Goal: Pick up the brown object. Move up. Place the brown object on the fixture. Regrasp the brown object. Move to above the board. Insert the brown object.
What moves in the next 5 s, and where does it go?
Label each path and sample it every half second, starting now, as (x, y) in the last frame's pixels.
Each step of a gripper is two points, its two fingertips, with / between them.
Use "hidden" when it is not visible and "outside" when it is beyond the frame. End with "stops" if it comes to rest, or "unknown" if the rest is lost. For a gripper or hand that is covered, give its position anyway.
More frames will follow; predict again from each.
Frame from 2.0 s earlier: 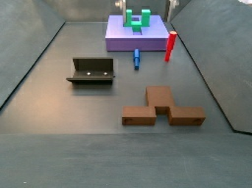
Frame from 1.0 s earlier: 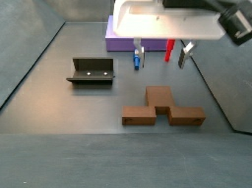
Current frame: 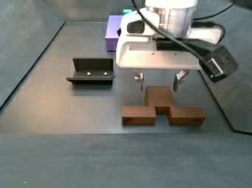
brown T-shaped block: (162, 108) (162, 108) (162, 108) (162, 108) (163, 108) (165, 109) (166, 109) (168, 108) (170, 102) (174, 95) (174, 95)
gripper: (141, 87)/(172, 89) (142, 95)/(172, 96) (142, 97)/(173, 98) (142, 97)/(173, 97) (142, 96)/(173, 97) (151, 96)/(165, 97) (152, 97)/(166, 97) (154, 96)/(168, 96) (155, 89)/(170, 89) (157, 84)/(172, 84) (158, 84)/(172, 84)

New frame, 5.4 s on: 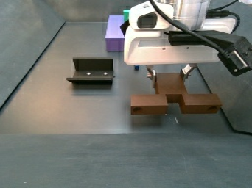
brown T-shaped block: (174, 95) (157, 87) (137, 74) (117, 51) (103, 39) (94, 40) (91, 41) (94, 45) (93, 53) (93, 56) (91, 60)
gripper: (158, 85)/(173, 84) (145, 75)/(160, 76) (129, 58)/(145, 60) (115, 34)/(131, 38) (103, 18)/(119, 24) (98, 21)/(111, 28) (93, 22)/(106, 29) (93, 27)/(106, 31) (89, 32)/(102, 35) (89, 39)/(102, 40) (86, 42)/(99, 42)

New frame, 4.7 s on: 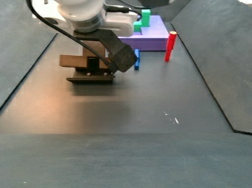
brown T-shaped block: (93, 57) (90, 62) (89, 66) stops
gripper: (88, 39)/(100, 40) (84, 44)/(97, 44) (83, 47)/(96, 48) (75, 45)/(103, 47) (74, 34)/(103, 34) (76, 27)/(105, 24) (75, 23)/(105, 20) (70, 23)/(102, 23) (71, 30)/(104, 31) (74, 34)/(106, 34) (73, 38)/(104, 37)

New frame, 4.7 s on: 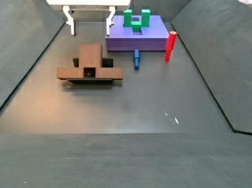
gripper: (74, 35)/(106, 35) (72, 39)/(103, 37) (72, 45)/(102, 43) (75, 48)/(104, 46) (76, 51)/(105, 50) (75, 52)/(103, 51) (76, 55)/(104, 53) (84, 54)/(97, 53) (83, 53)/(96, 53) (84, 52)/(97, 51) (78, 37)/(93, 36)

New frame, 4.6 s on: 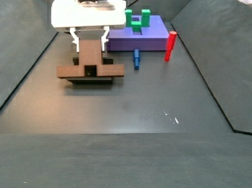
brown T-shaped block: (91, 62) hidden hidden hidden hidden hidden hidden hidden hidden hidden (141, 0)
gripper: (84, 52)/(97, 52) (77, 26)/(92, 26) outside outside outside outside outside outside outside outside outside

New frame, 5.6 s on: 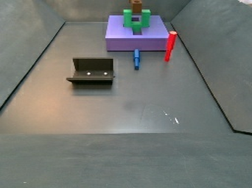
brown T-shaped block: (135, 2) (135, 4) (137, 6) (139, 10) (140, 13) (138, 15) (138, 16) (138, 17) (138, 19) stops
gripper: outside outside outside outside outside outside/(136, 1) outside/(136, 3) (134, 3)/(135, 6) (135, 4)/(135, 7) (135, 4)/(135, 7) (131, 5)/(131, 8)

